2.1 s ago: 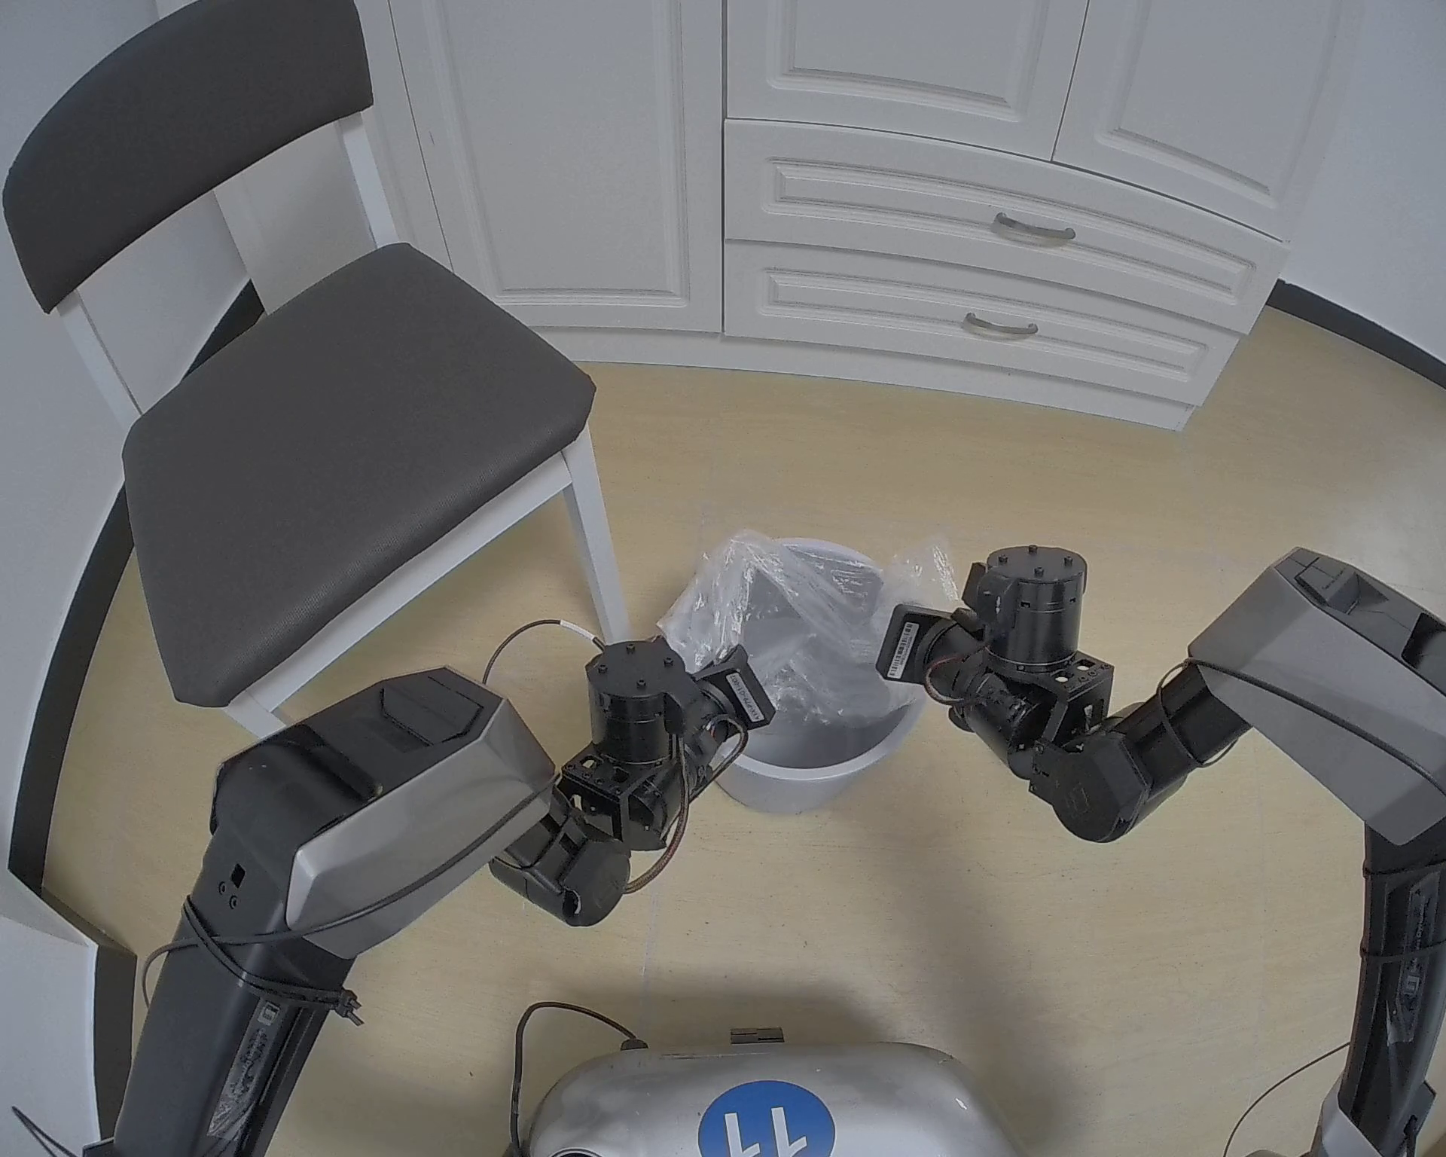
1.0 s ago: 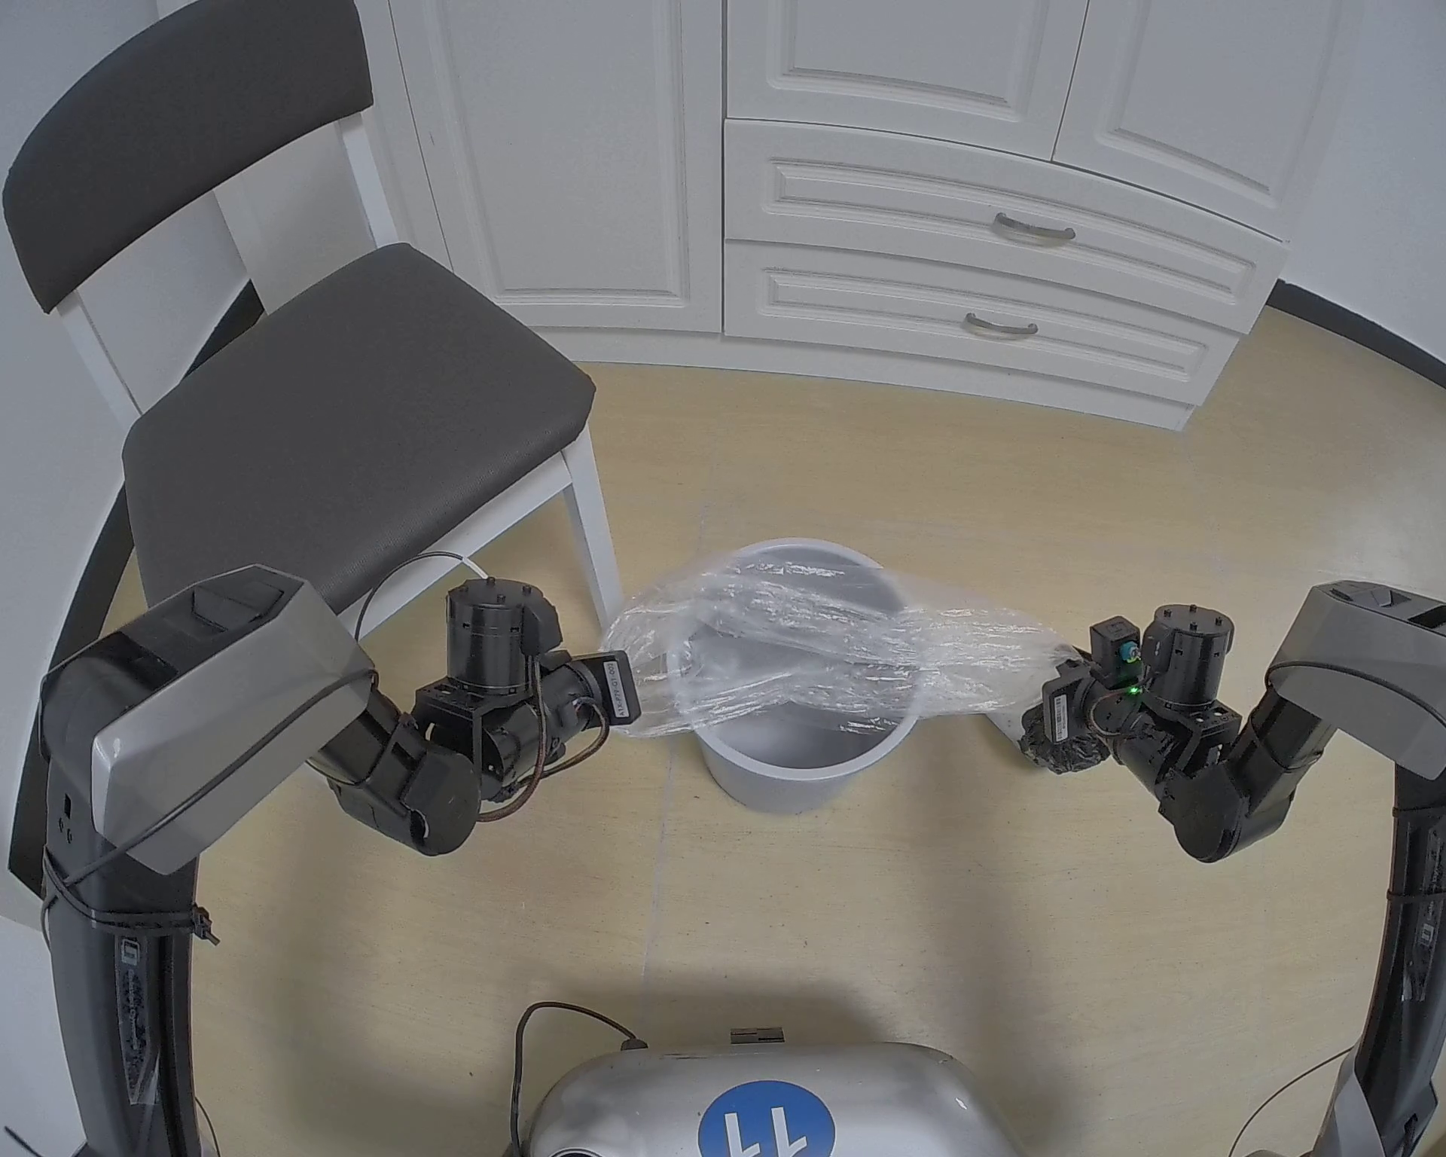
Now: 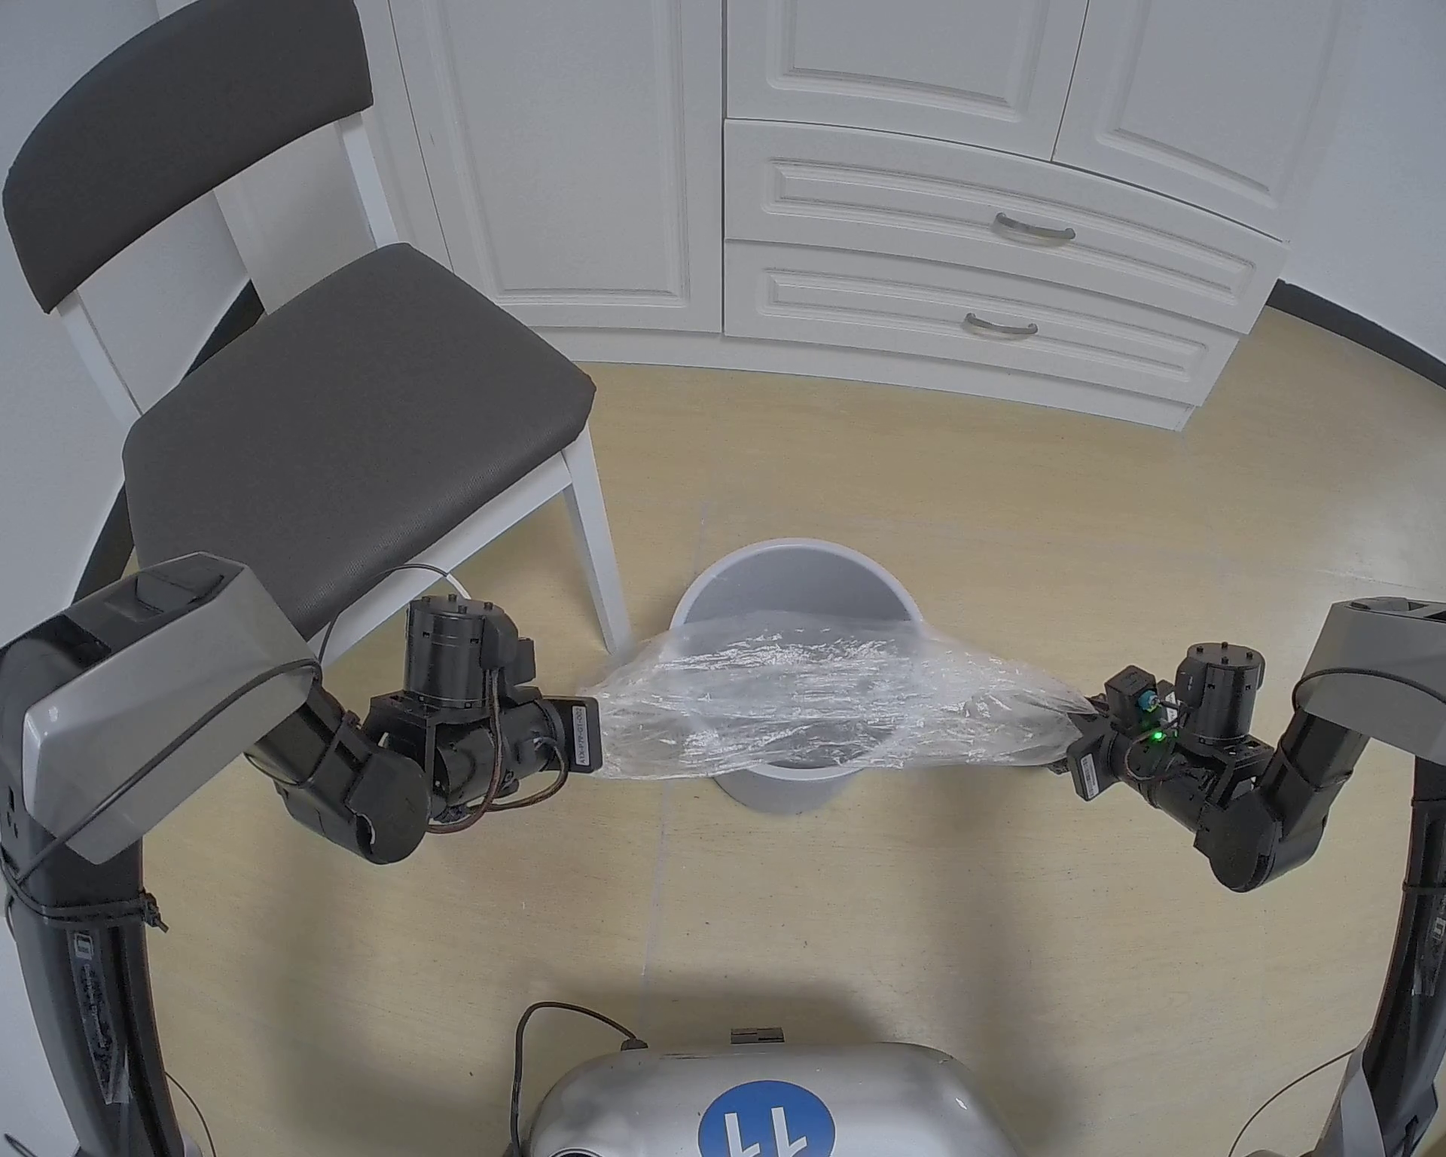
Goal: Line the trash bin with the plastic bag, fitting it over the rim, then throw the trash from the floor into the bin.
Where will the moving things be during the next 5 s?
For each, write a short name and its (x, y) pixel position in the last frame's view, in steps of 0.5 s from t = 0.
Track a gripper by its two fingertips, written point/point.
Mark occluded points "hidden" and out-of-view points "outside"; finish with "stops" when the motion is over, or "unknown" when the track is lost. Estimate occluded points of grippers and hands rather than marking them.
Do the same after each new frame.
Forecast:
robot's left gripper: (585, 713)/(590, 713) (574, 740)/(579, 741) (584, 761)/(589, 762) (586, 741)/(592, 742) (583, 687)/(588, 687) (581, 678)/(587, 679) (589, 687)/(595, 687) (589, 687)/(594, 688) (587, 695)/(592, 697) (600, 715)/(606, 716) (546, 703)/(636, 723)
robot's right gripper: (1073, 708)/(1077, 706) (1088, 738)/(1092, 734) (1068, 761)/(1071, 758) (1047, 772)/(1051, 768) (1014, 731)/(1018, 728) (1019, 743)/(1023, 739) (1009, 760)/(1046, 728) (998, 804)/(1075, 720) (1011, 790)/(1100, 708) (949, 678)/(1042, 588) (810, 716)/(873, 589)

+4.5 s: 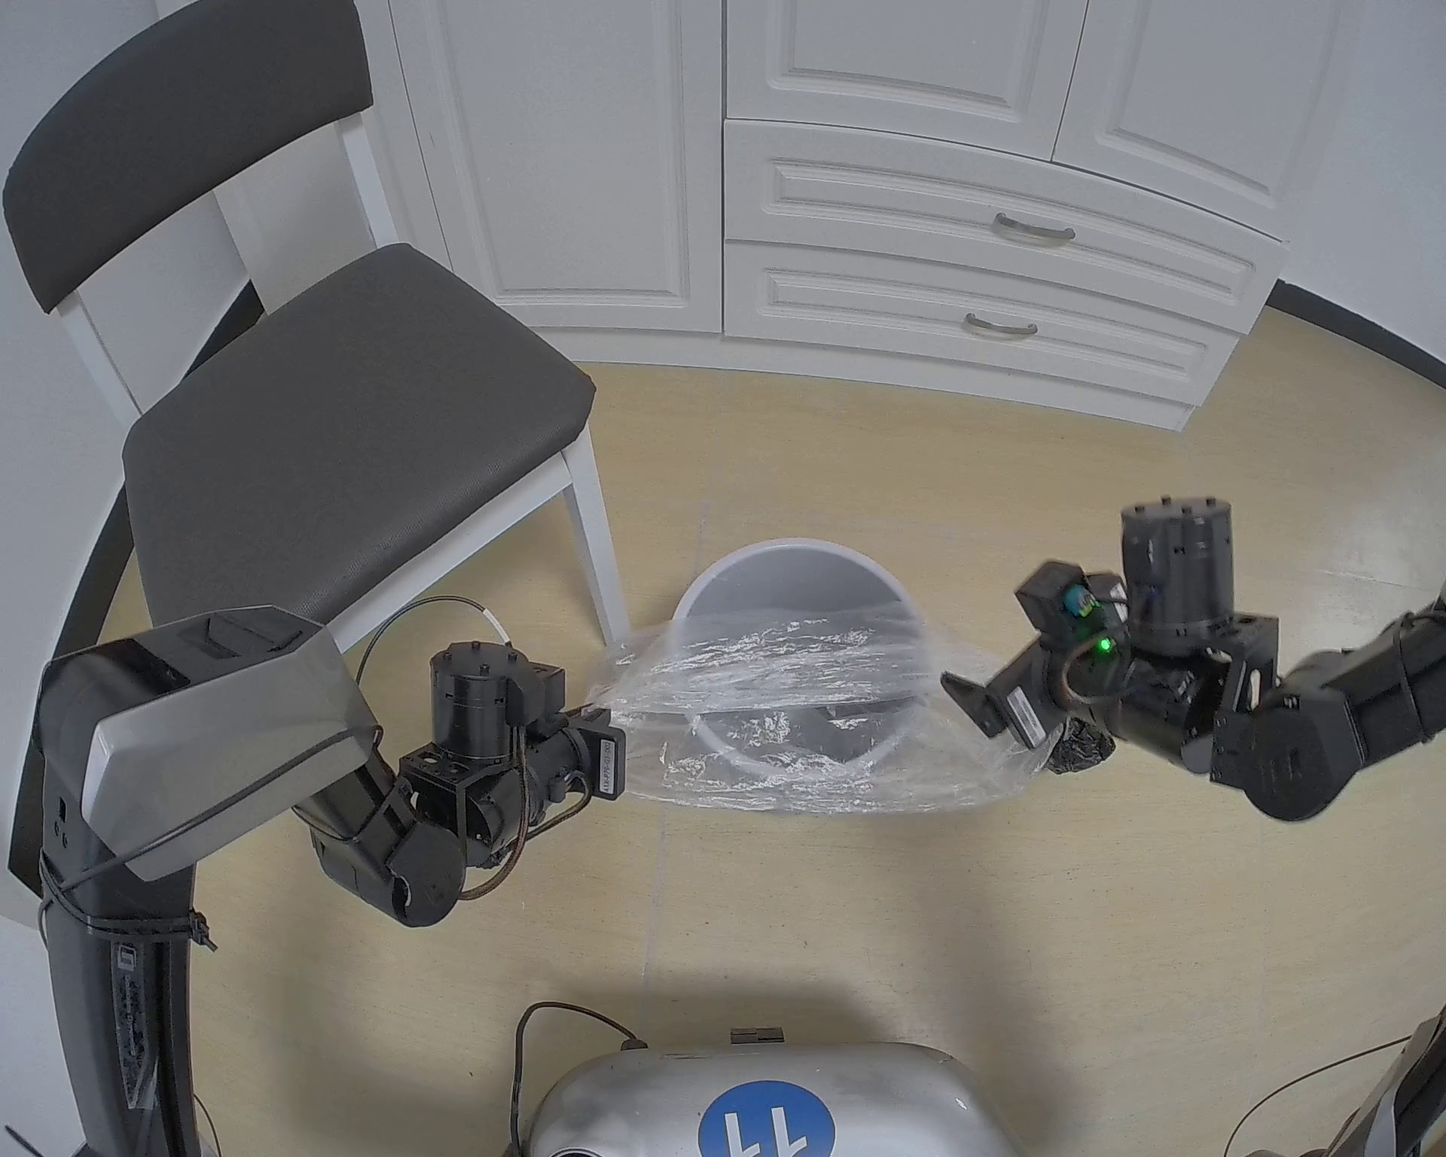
clear plastic bag: (822, 714) (819, 714) (816, 714) (815, 710) (809, 698) (803, 676) (808, 653) (809, 636) (805, 645) (802, 658) (802, 658)
robot's left gripper: (600, 715)/(606, 716) (546, 703)/(636, 723) (519, 698)/(614, 720) (513, 689)/(609, 711) (507, 677)/(603, 698) (505, 652)/(602, 672) (501, 630)/(600, 650) (499, 621)/(599, 641) (499, 622)/(599, 643) (515, 632)/(617, 656) (569, 642)/(676, 670)
robot's right gripper: (949, 678)/(1042, 588) (810, 716)/(873, 589) (813, 741)/(870, 625) (783, 706)/(826, 635) (786, 602)/(791, 597) (756, 554)/(761, 550) (786, 518)/(791, 515) (779, 477)/(831, 458) (748, 499)/(856, 450) (809, 669)/(911, 601) (882, 692)/(997, 674)

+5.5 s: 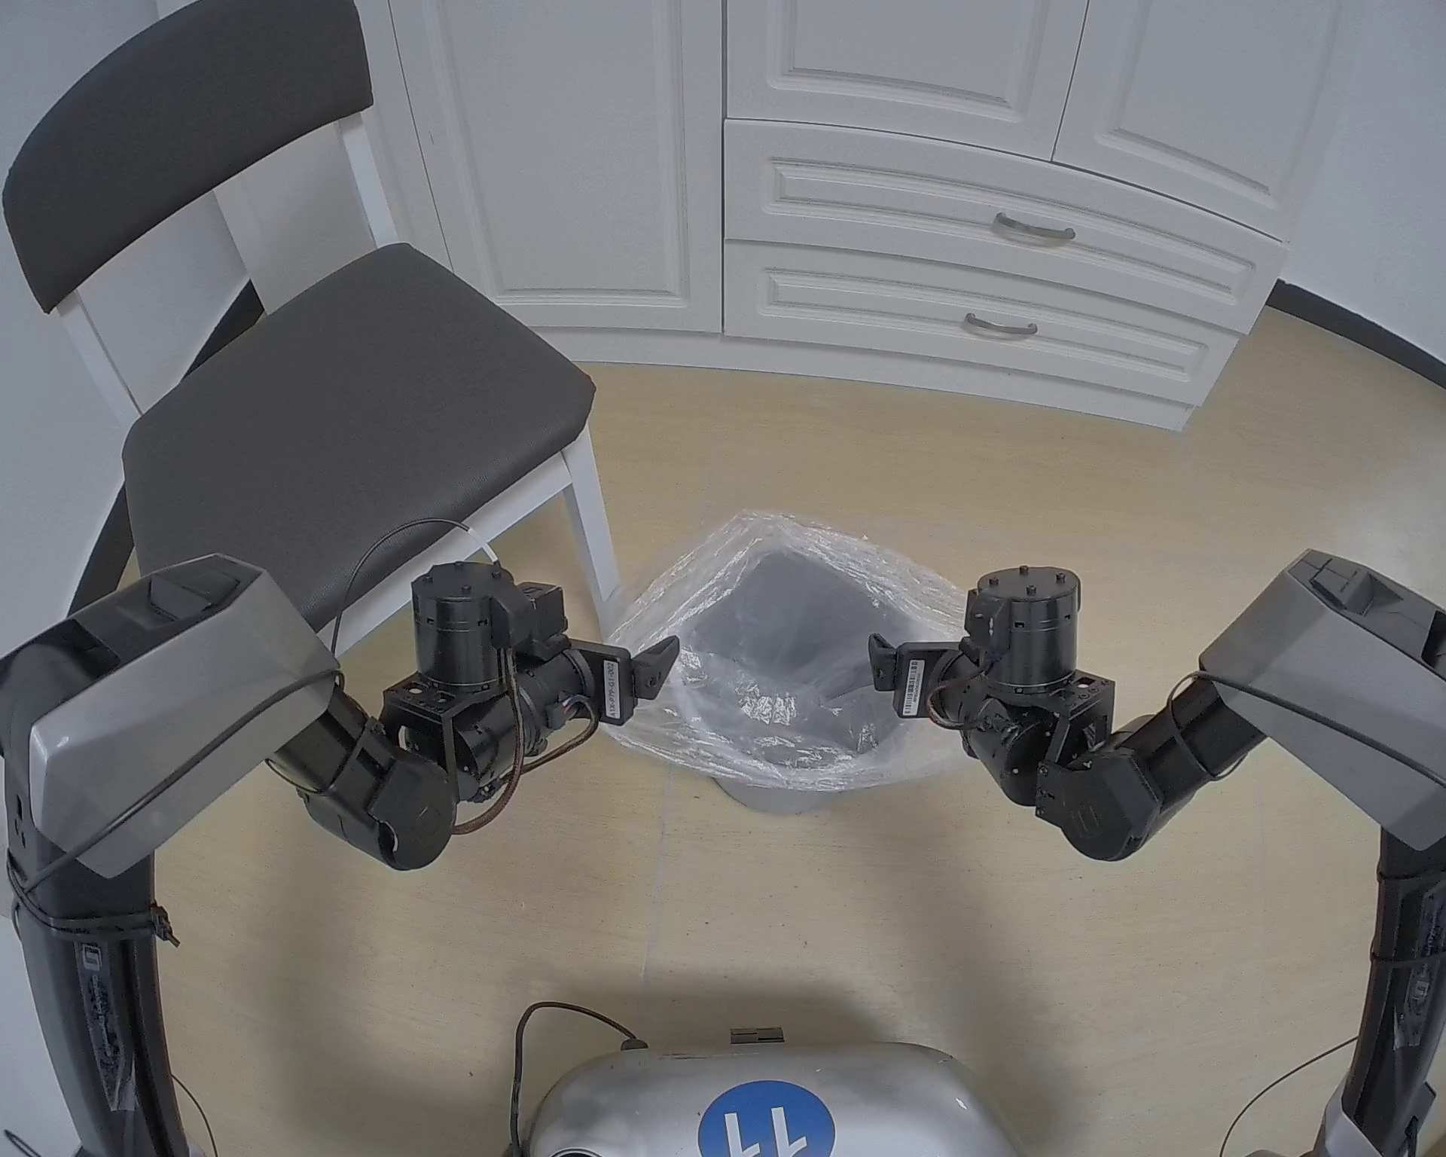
robot's left gripper: (565, 628)/(671, 646) (546, 621)/(646, 633) (526, 592)/(625, 595) (532, 560)/(630, 559) (545, 554)/(643, 550) (548, 566)/(643, 562) (549, 568)/(646, 563) (541, 578)/(640, 575) (534, 587)/(631, 586) (528, 549)/(624, 539) (543, 591)/(636, 583)
robot's right gripper: (879, 639)/(989, 638) (894, 610)/(997, 617) (917, 563)/(1014, 581) (906, 535)/(999, 559) (920, 524)/(1002, 559) (929, 542)/(1005, 582) (933, 503)/(1010, 548) (957, 575)/(1049, 592) (972, 609)/(1060, 622) (945, 558)/(1020, 597) (924, 588)/(997, 626)

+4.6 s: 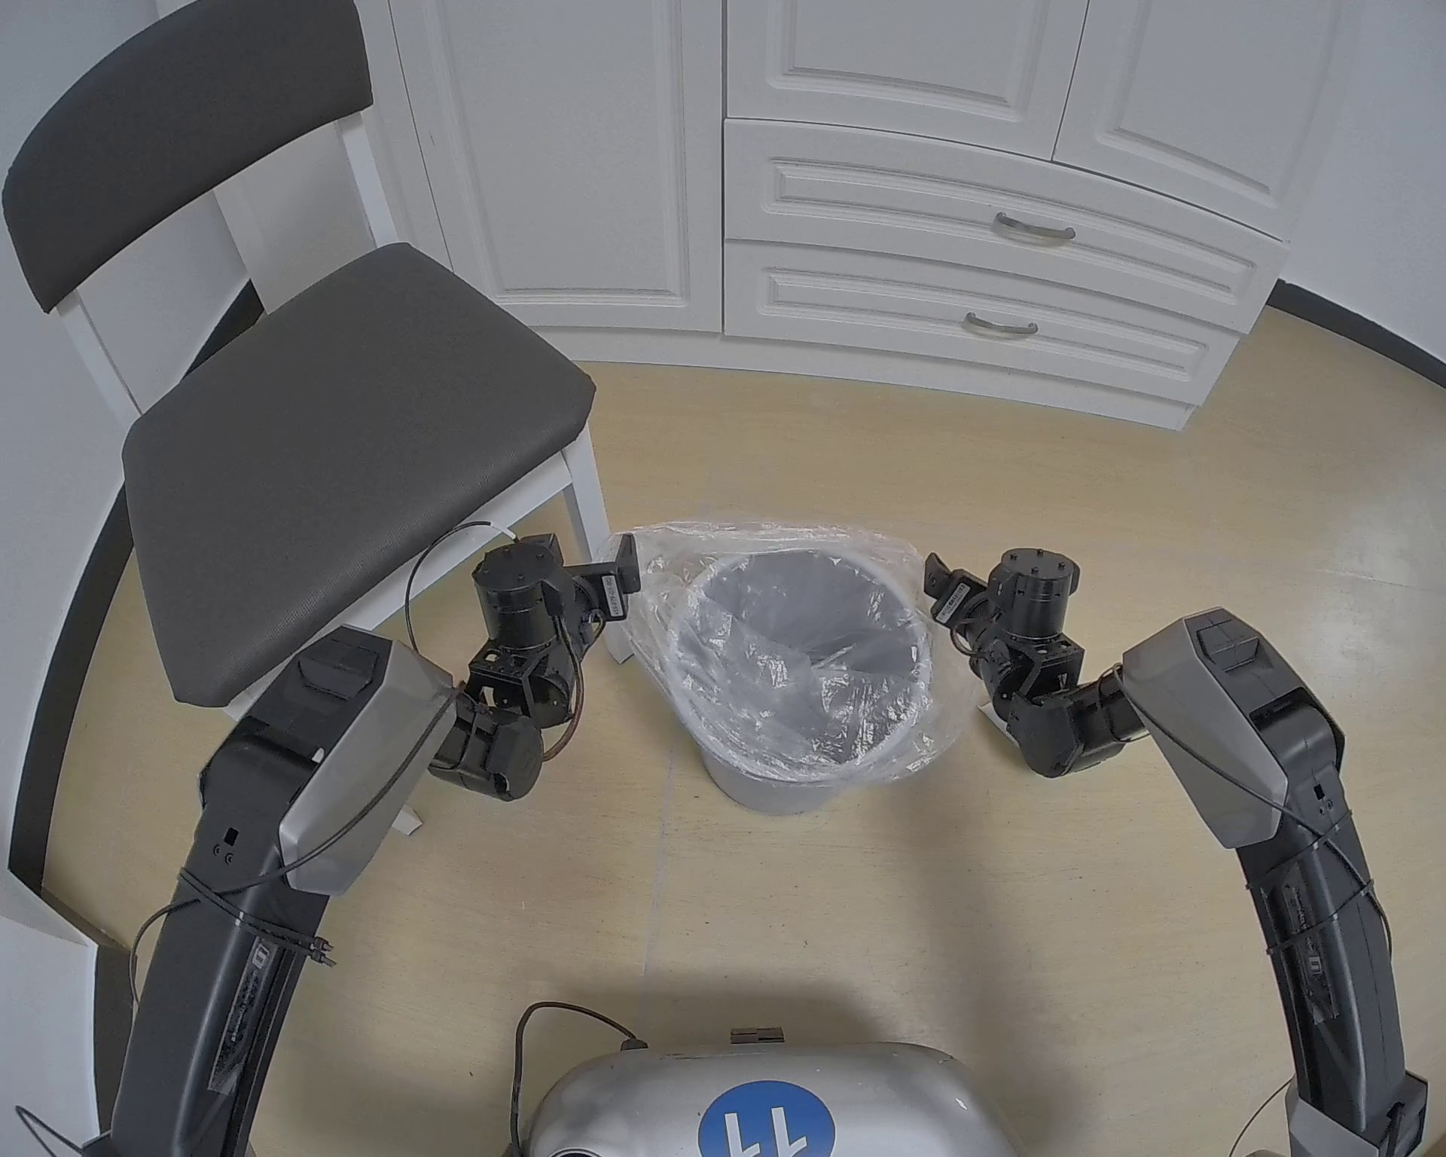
clear plastic bag: (798, 648) (797, 655) (796, 661) (792, 664) (791, 668) (791, 675) stops
robot's left gripper: (531, 554)/(626, 543) (542, 614)/(635, 608) (540, 654)/(634, 654) (558, 701)/(652, 720) (557, 712)/(648, 730) (546, 732)/(635, 751) (534, 707)/(628, 729) (539, 669)/(638, 694) (545, 646)/(646, 670) stops
robot's right gripper: (938, 560)/(1011, 601) (925, 590)/(997, 628) (961, 538)/(1035, 579) (979, 617)/(1065, 633) (951, 614)/(1044, 627) (871, 652)/(975, 653) (862, 710)/(966, 694) (890, 784)/(993, 737) (835, 703)/(946, 681) (841, 811)/(946, 765) (845, 774)/(954, 730)

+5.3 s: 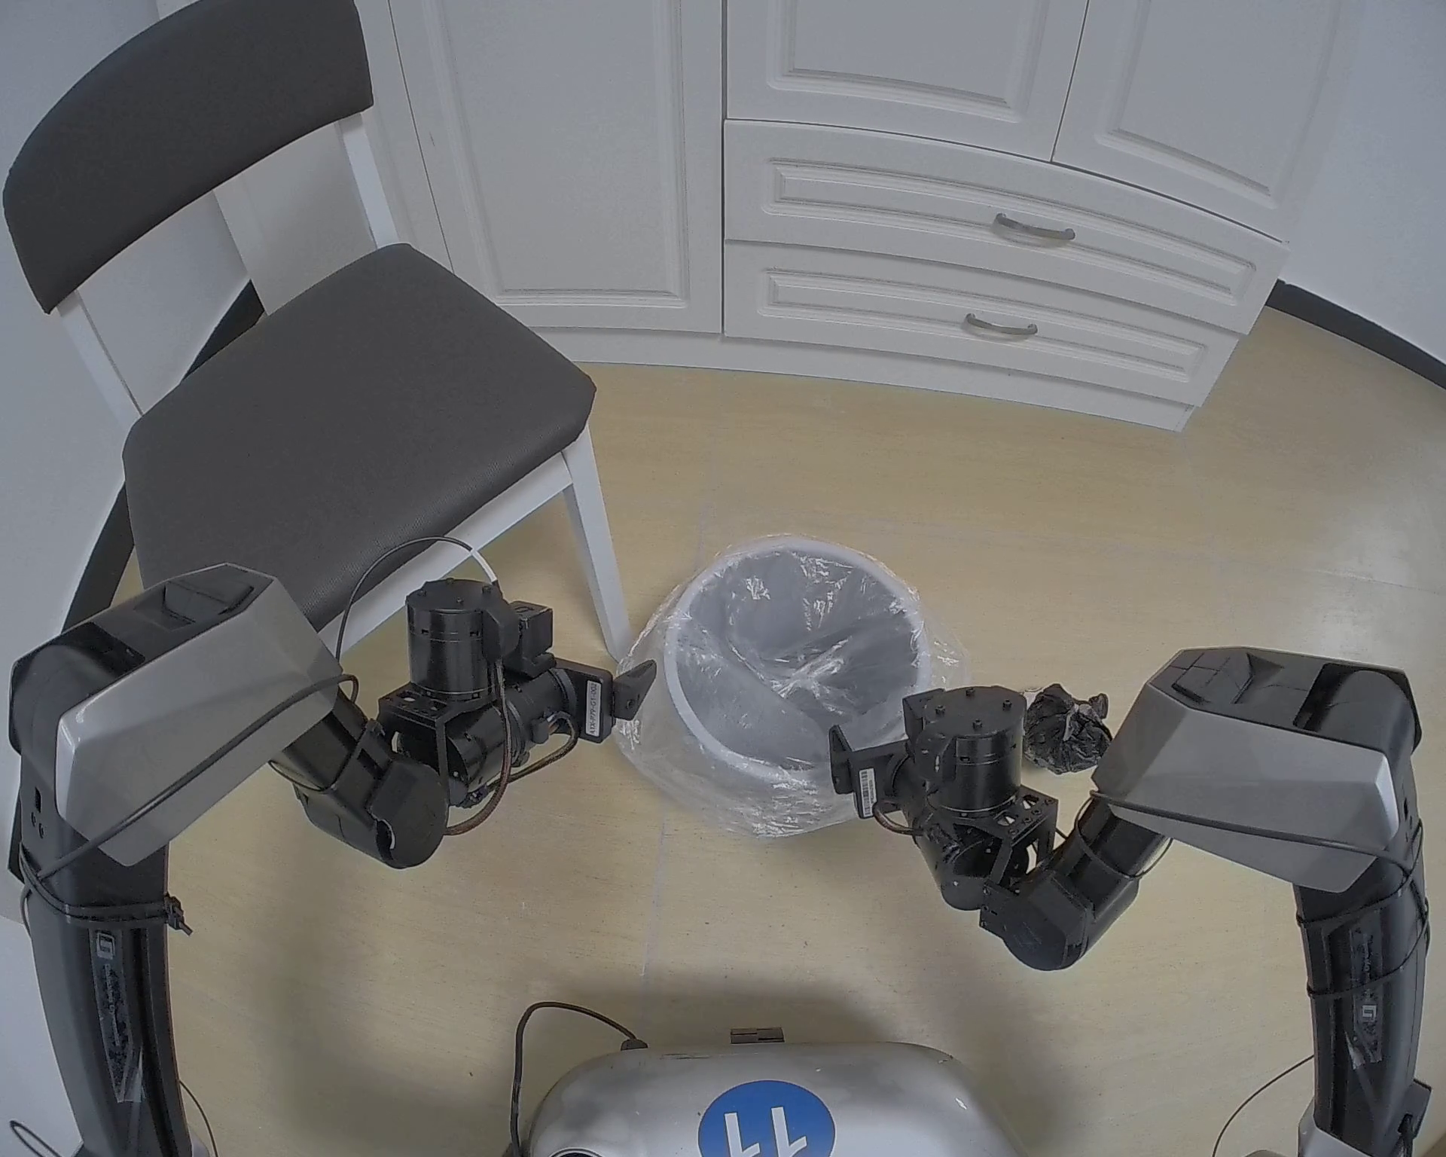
robot's left gripper: (547, 646)/(649, 670) (548, 642)/(650, 667) (596, 633)/(700, 658) (645, 588)/(752, 611) (640, 653)/(739, 687) (617, 679)/(721, 704) (595, 700)/(704, 724) (586, 711)/(697, 734) (575, 725)/(686, 749) (585, 747)/(689, 764) (568, 768)/(669, 782)
robot's right gripper: (841, 730)/(951, 703) (873, 786)/(979, 744) (910, 822)/(1011, 759) (984, 766)/(1084, 690) (1049, 766)/(1144, 680) (1051, 770)/(1145, 683) (1051, 775)/(1145, 687) (1051, 776)/(1144, 688) (1050, 777)/(1143, 689) (1051, 778)/(1144, 690) (1029, 774)/(1122, 690)

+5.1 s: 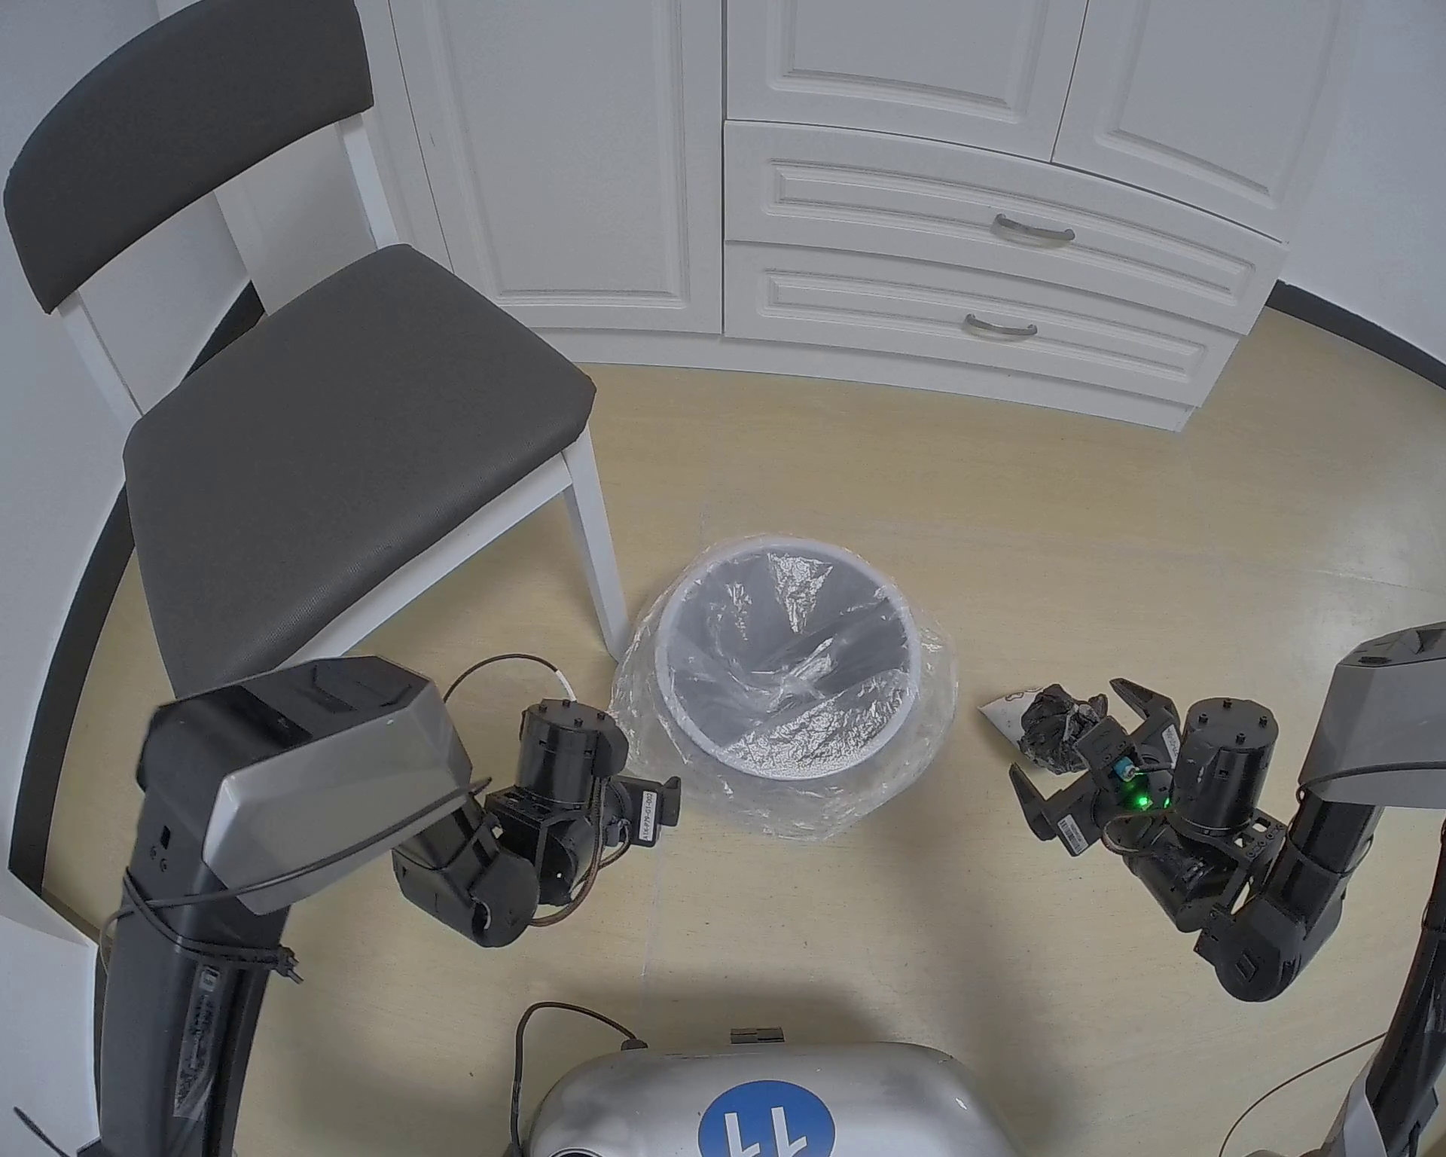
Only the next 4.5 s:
robot's left gripper: (571, 767)/(673, 785) (522, 714)/(628, 738) (456, 635)/(564, 651) (446, 612)/(554, 626) (441, 609)/(549, 622) (446, 617)/(554, 630) (472, 650)/(579, 667) (509, 715)/(610, 736) (547, 718)/(640, 728) (547, 700)/(632, 710)
robot's right gripper: (1020, 767)/(1114, 687) (892, 853)/(983, 776) (800, 806)/(898, 751) (803, 786)/(862, 758) (840, 787)/(845, 784) (843, 778)/(848, 776) (838, 783)/(877, 767) (846, 838)/(935, 782) (909, 769)/(1006, 703) (968, 695)/(1065, 640)

